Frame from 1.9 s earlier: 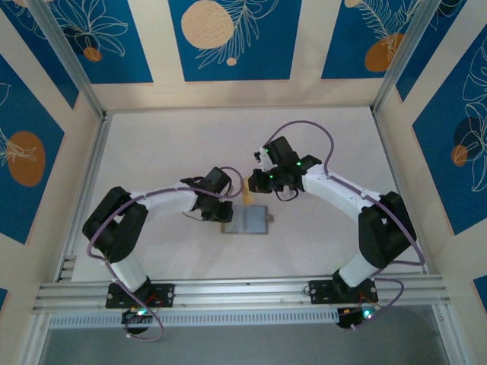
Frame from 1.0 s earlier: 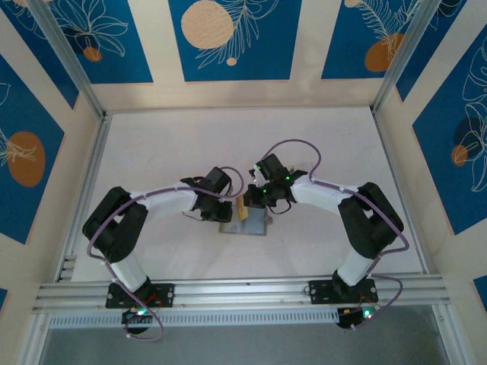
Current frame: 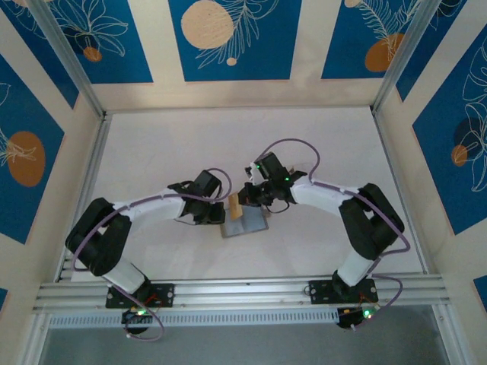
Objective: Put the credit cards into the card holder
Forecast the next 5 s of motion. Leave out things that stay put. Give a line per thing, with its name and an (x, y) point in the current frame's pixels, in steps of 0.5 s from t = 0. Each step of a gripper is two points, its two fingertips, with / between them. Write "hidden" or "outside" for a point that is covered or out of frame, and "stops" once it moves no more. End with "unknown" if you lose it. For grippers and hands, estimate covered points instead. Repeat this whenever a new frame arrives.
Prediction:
gold credit card: (235, 206) (231, 215) (238, 214) (251, 206) (246, 207) (244, 209) (244, 214) (243, 219) (238, 221) (233, 223) (234, 223)
robot's right gripper: (238, 202)/(239, 202) (239, 213)/(240, 213) (233, 211)/(234, 211) (254, 202)/(254, 202) (249, 203)/(249, 203) (248, 206)/(249, 206) (248, 211)/(248, 212) (248, 217)/(249, 217) (242, 218)/(243, 218) (237, 220)/(237, 220) (240, 219)/(246, 219)

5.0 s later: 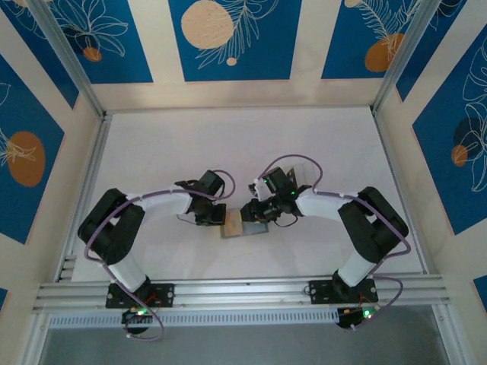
robot's right gripper: (240, 219)/(246, 219) (242, 217)/(242, 217) (241, 220)/(241, 220) (256, 213)/(257, 213) (246, 216)/(246, 216) (231, 218)/(231, 218) (233, 209)/(234, 209) (259, 212)/(259, 212) (247, 215)/(248, 215) (234, 218)/(234, 218) (227, 217)/(230, 218)

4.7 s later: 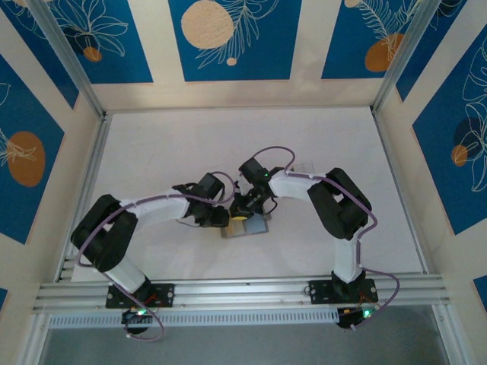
clear plastic card stand: (297, 179) (297, 179) (297, 179) (297, 179) (297, 179) (297, 179) (297, 179) (298, 180) (302, 180) (307, 180) (309, 181)
robot's left gripper: (218, 224)/(226, 224) (211, 221)/(220, 221) (210, 221)/(219, 221) (229, 214)/(232, 214) (226, 221)/(229, 221) stops
robot's right gripper: (232, 218)/(233, 218) (222, 215)/(226, 216) (220, 201)/(223, 202) (248, 213)/(249, 213) (254, 217)/(255, 217) (254, 216)/(255, 216) (272, 180)/(274, 180) (293, 180)/(299, 180) (295, 178)/(299, 177) (299, 176)/(300, 176) (299, 177)/(300, 177)

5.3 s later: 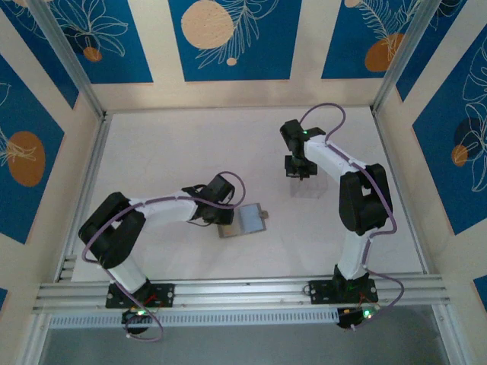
black credit card: (301, 170) (304, 170) (306, 170) (304, 178) (303, 179) (303, 174) (302, 167) (300, 165) (279, 174) (253, 191) (247, 205)
robot's right gripper: (298, 175)/(301, 175) (297, 176)/(299, 176) (299, 176)/(300, 176) (306, 175)/(307, 175) (309, 178)/(309, 178) (307, 174)/(307, 174) (305, 171)/(305, 171) (301, 172)/(302, 172) (278, 181)/(278, 181) (251, 199)/(251, 199) (245, 211)/(246, 211)

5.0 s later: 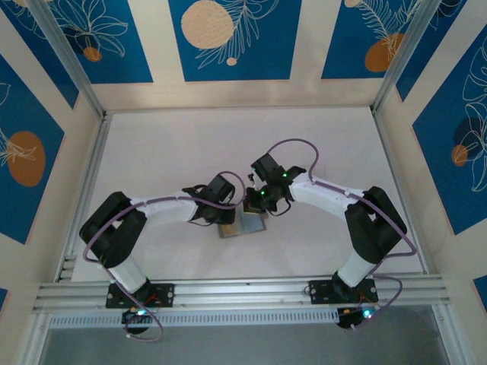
black credit card: (247, 205) (248, 210) (248, 215) (247, 215) (246, 210) stops
robot's left gripper: (230, 219)/(232, 219) (230, 219)/(232, 219) (231, 219)/(232, 219) (231, 219)/(232, 219) (229, 222)/(231, 222) (219, 228)/(221, 228) stops

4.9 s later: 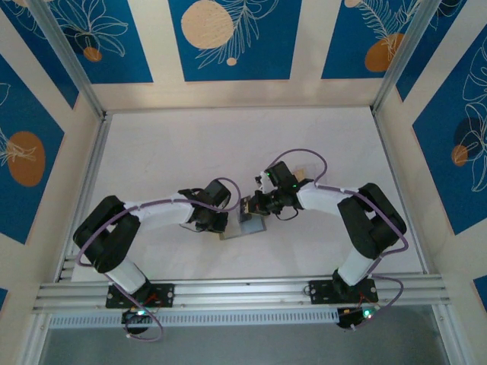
black credit card: (246, 209) (245, 207) (245, 207) (243, 207) (243, 209) (242, 211) (241, 216) (240, 220) (234, 223) stops
robot's right gripper: (248, 210)/(248, 210) (248, 210)/(248, 210) (247, 208)/(247, 208) (245, 209)/(246, 209) (245, 210)/(245, 210) (244, 214)/(244, 214) (244, 218)/(244, 218) (244, 222)/(244, 222) (235, 224)/(235, 224) (234, 225)/(238, 225) (239, 219)/(251, 220)

